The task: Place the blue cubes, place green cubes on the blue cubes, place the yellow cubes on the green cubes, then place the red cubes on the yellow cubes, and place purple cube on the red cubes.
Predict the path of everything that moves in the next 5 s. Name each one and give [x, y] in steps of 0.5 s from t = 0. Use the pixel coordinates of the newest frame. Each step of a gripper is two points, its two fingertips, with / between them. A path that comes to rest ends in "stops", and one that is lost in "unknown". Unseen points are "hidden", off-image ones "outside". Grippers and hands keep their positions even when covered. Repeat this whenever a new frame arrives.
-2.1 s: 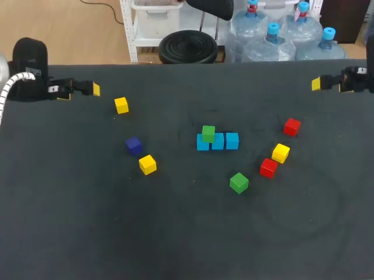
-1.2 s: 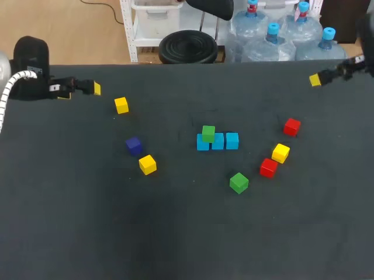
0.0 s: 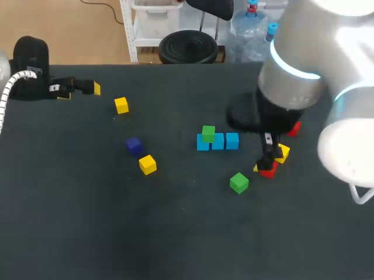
green cube: [239, 183] [239, 183] [239, 183] [239, 183] [239, 183] [239, 183] [239, 183] [239, 181] [239, 172] [236, 155] [230, 139]
robot's right gripper: [259, 168]/[253, 133] [264, 192]/[246, 161] [256, 196]/[240, 167] [251, 198]/[237, 172] [246, 188]/[240, 177] [252, 195]/[236, 166] [248, 196]/[231, 167] [244, 185]/[237, 173] [246, 179]/[243, 169] [244, 153]/[244, 143] [233, 142]/[233, 132]

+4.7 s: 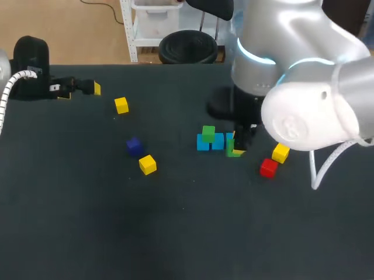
green cube: [233, 148] [228, 133] [228, 130] [230, 132] stops
robot's right gripper: [238, 151]/[238, 141] [232, 137]/[232, 128] [231, 133]/[231, 125] [234, 136]/[234, 127] [233, 136]/[233, 127] [232, 136]/[232, 128] [232, 136]/[232, 128] [232, 137]/[232, 127] [232, 137]/[232, 128] [233, 139]/[232, 125] [232, 142]/[232, 123]

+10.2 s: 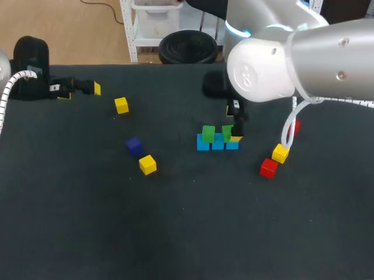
robot's left gripper: [69, 95]/[97, 92] [69, 95]/[97, 92] [69, 95]/[97, 92] [69, 95]/[97, 92] [69, 95]/[97, 92] [69, 95]/[97, 92] [69, 95]/[97, 92] [69, 95]/[97, 92] [69, 95]/[97, 92] [69, 95]/[97, 92] [90, 112]/[116, 121]
robot's right gripper: [235, 140]/[231, 116] [248, 131]/[253, 109] [261, 138]/[269, 117] [277, 148]/[287, 131] [279, 158]/[289, 141] [280, 157]/[286, 147] [274, 145]/[288, 126] [286, 107]/[304, 91] [289, 92]/[310, 74] stops

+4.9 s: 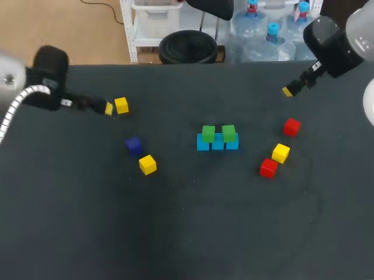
yellow cube: [148, 164] [148, 164] [148, 164] [148, 161] [149, 154] [171, 133] [204, 126] [217, 121] stops
robot's left gripper: [83, 106]/[109, 111] [117, 136]/[139, 154] [139, 147]/[155, 173] [143, 151]/[155, 172] [147, 153]/[151, 162] [171, 127]/[171, 137] [207, 123]/[207, 133] [220, 118]/[220, 127] [222, 118]/[222, 126] [222, 119]/[223, 128] [220, 121]/[221, 129]

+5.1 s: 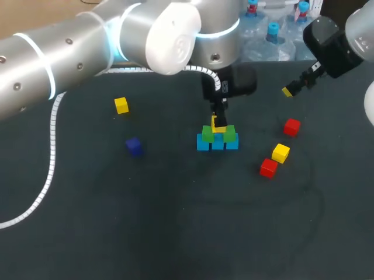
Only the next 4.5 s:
robot's left gripper: [220, 121]/[221, 129] [220, 120]/[222, 132] [221, 104]/[226, 126] [160, 75]/[173, 96] [109, 90]/[126, 110] [102, 93]/[113, 115] [114, 89]/[118, 112] [118, 93]/[120, 114] [119, 101]/[121, 113] [120, 98]/[121, 105]

